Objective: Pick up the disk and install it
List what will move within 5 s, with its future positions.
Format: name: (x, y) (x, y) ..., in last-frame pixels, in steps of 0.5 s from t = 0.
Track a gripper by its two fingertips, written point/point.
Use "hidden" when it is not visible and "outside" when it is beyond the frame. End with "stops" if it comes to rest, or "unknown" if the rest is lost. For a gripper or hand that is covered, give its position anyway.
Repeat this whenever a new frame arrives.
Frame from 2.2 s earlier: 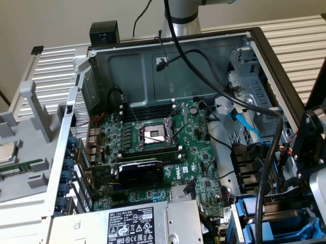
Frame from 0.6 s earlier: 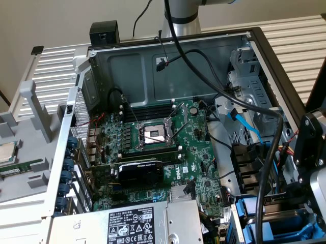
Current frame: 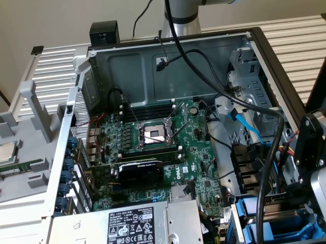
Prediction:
black robot gripper: (283, 188)/(289, 200) (283, 188)/(288, 198) (283, 189)/(287, 197) (283, 190)/(286, 195) (283, 190)/(285, 195) (283, 190)/(285, 195) (284, 189)/(286, 194) (285, 187)/(287, 192) (286, 186)/(288, 191) (288, 185)/(290, 191) (290, 185)/(292, 191)

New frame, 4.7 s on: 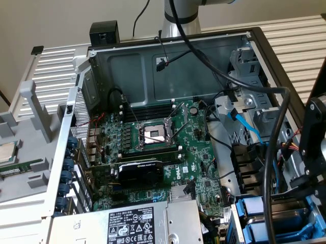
black robot gripper: (289, 185)/(291, 191) (290, 186)/(292, 192) (291, 186)/(293, 192) (290, 187)/(293, 193) (290, 187)/(292, 193) (289, 188)/(292, 194) (289, 188)/(292, 194) (289, 190)/(293, 196) (290, 192)/(294, 198) stops

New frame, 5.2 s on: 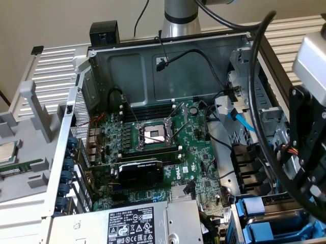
black robot gripper: (288, 192)/(292, 197) (287, 191)/(291, 195) (285, 190)/(290, 194) (285, 189)/(290, 193) (284, 188)/(289, 192) (284, 187)/(289, 191) (284, 186)/(289, 190) (283, 186)/(288, 189) (284, 184)/(289, 188) stops

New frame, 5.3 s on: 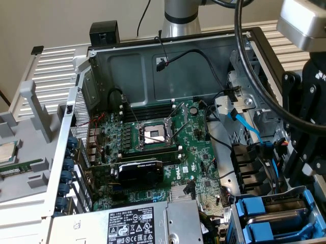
black robot gripper: (285, 182)/(290, 186) (284, 182)/(289, 185) (283, 181)/(288, 185) (281, 180)/(286, 184) (280, 180)/(285, 184) (279, 180)/(284, 184) (278, 180)/(283, 184) (277, 181)/(282, 185) (278, 183)/(283, 188) (278, 186)/(283, 190) (278, 187)/(283, 191)

